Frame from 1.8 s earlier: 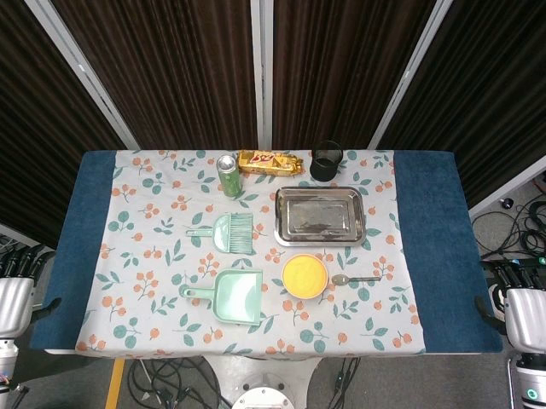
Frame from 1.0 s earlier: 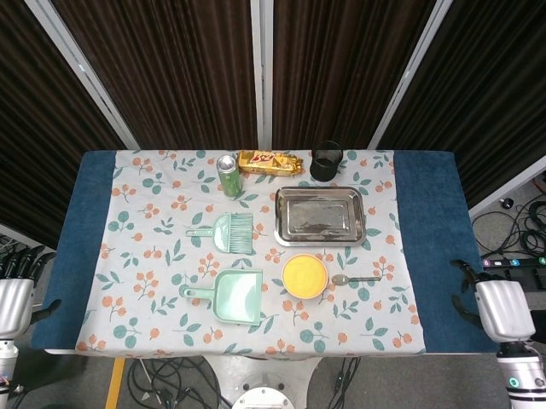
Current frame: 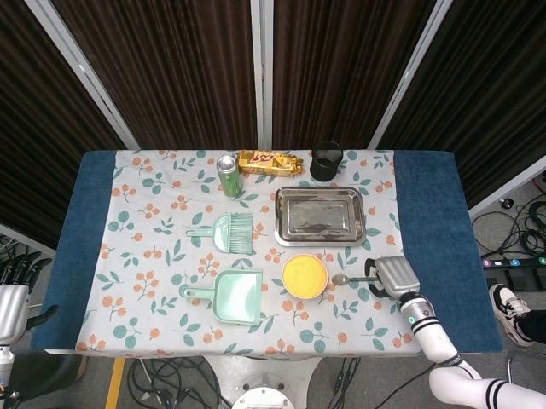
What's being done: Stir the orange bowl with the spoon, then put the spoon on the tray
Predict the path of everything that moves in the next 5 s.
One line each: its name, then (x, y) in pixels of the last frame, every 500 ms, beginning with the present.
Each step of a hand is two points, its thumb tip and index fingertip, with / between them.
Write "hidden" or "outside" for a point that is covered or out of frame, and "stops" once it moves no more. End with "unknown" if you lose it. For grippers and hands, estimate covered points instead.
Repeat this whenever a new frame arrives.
metal spoon: (354, 279) (354, 280) (355, 280) (337, 269) (319, 265) (310, 266) (311, 266) (311, 268) (312, 265) (314, 257) (314, 253)
right robot hand: (370, 285)/(367, 274) (361, 283)/(358, 276) (360, 280)/(357, 275) (343, 269)/(340, 264) (326, 265)/(322, 259) (320, 268)/(313, 258) (321, 268)/(314, 257) (318, 268)/(313, 261) (318, 265)/(314, 259) (319, 257)/(314, 252) (313, 256)/(308, 251)

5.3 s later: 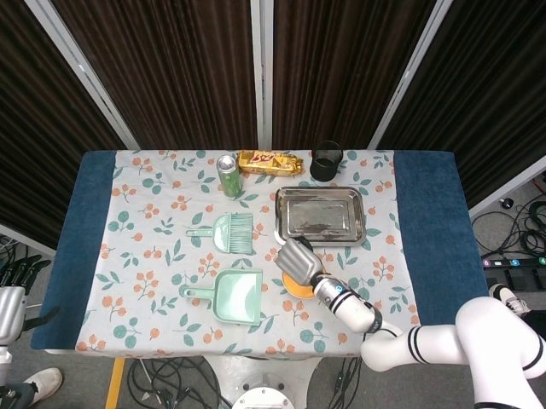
right robot hand: (305, 261)/(301, 255) (311, 262)/(306, 255) (313, 259)/(309, 253) (311, 263)/(306, 257) (316, 260)/(311, 255) (316, 259)/(311, 254) (311, 259)/(306, 253) (307, 265)/(301, 259) (308, 264)/(301, 258) (306, 266)/(299, 260) (310, 257)/(303, 251)

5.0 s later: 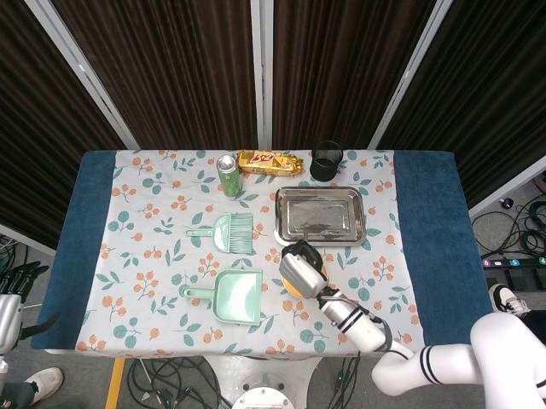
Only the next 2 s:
metal spoon: (304, 255) (303, 256) hidden (333, 223) (326, 223)
right robot hand: (310, 257)/(303, 251) (309, 258)/(302, 252) (324, 232)/(318, 226) (338, 224)/(334, 217) (339, 220)/(335, 213)

